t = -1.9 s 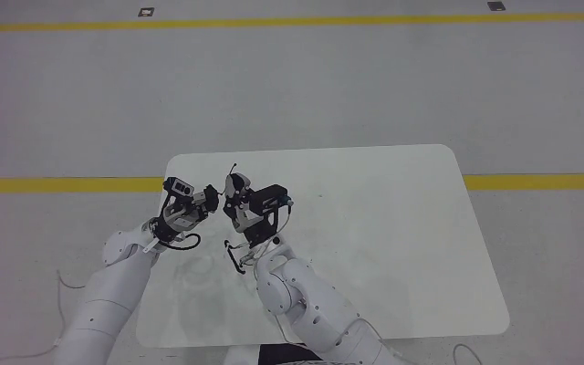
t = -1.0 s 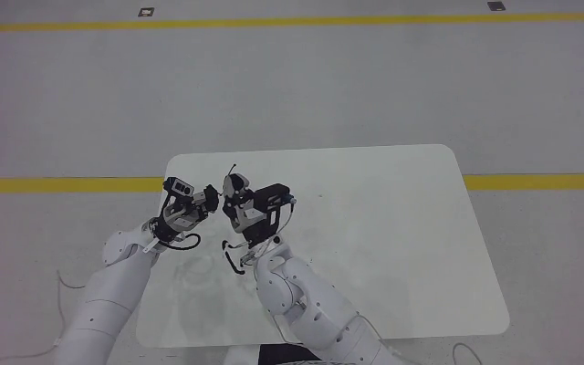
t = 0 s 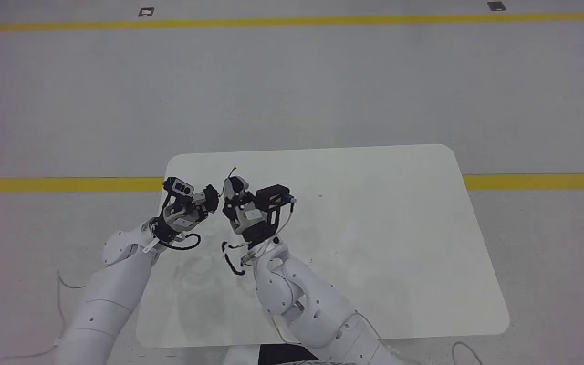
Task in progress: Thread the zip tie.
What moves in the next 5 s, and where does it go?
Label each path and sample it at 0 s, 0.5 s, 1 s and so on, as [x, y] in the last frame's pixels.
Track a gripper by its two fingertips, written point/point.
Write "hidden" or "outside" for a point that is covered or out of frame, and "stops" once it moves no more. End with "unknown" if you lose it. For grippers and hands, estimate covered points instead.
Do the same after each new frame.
black zip tie: [226, 183] [226, 183] [227, 183] [224, 184] [229, 182] [228, 182] [225, 183] [222, 182] [214, 178] [206, 175] [202, 172]
robot's left gripper: [217, 192]/[217, 192] [217, 192]/[217, 192] [217, 192]/[217, 192] [217, 192]/[217, 192] [217, 192]/[217, 192] [217, 192]/[217, 192] [217, 192]/[217, 192] [211, 189]/[211, 189] [201, 186]/[201, 186] stops
robot's right gripper: [225, 179]/[225, 179] [226, 178]/[226, 178] [227, 179]/[227, 179] [224, 180]/[224, 180] [231, 176]/[232, 176] [231, 176]/[232, 176] [233, 188]/[274, 180] [237, 190]/[275, 183] [232, 193]/[246, 198] [253, 179]/[242, 199] [249, 185]/[231, 211]

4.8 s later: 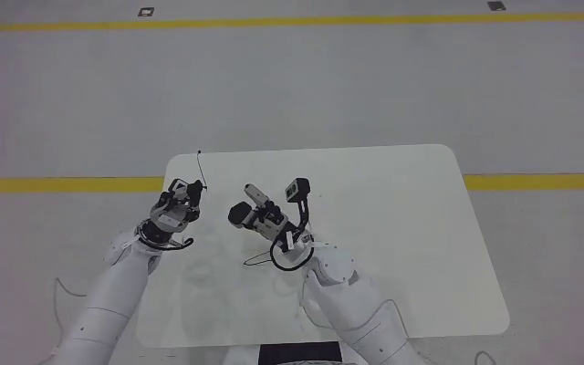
black zip tie: [202, 172] [202, 172] [202, 172] [201, 172] [201, 172] [201, 172] [201, 171] [202, 172] [208, 183] [212, 190] [215, 194]
robot's right gripper: [250, 185]/[231, 211] [252, 184]/[227, 213] [240, 182]/[214, 214] [225, 182]/[212, 197] [211, 186]/[203, 196] [209, 184]/[204, 190] [207, 185]/[205, 187] [208, 185]/[207, 186] [210, 187]/[210, 187] [218, 189]/[218, 189] [226, 188]/[226, 188]

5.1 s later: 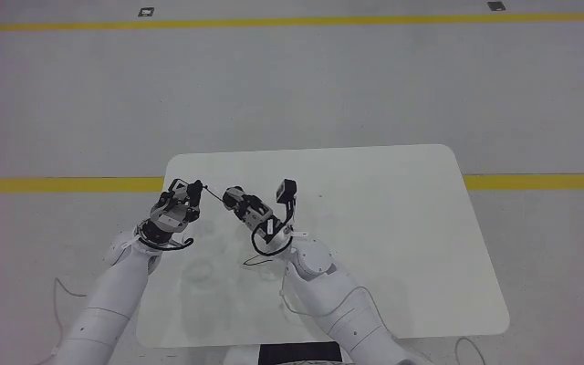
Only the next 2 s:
black zip tie: [216, 195] [216, 195] [216, 195] [216, 195] [229, 200]
robot's left gripper: [201, 186]/[201, 186] [201, 186]/[201, 186] [201, 186]/[201, 186] [201, 186]/[201, 186] [213, 189]/[213, 189]
robot's right gripper: [227, 188]/[227, 188] [277, 163]/[258, 179] [296, 158]/[263, 181] [349, 149]/[301, 163] [351, 149]/[303, 163]

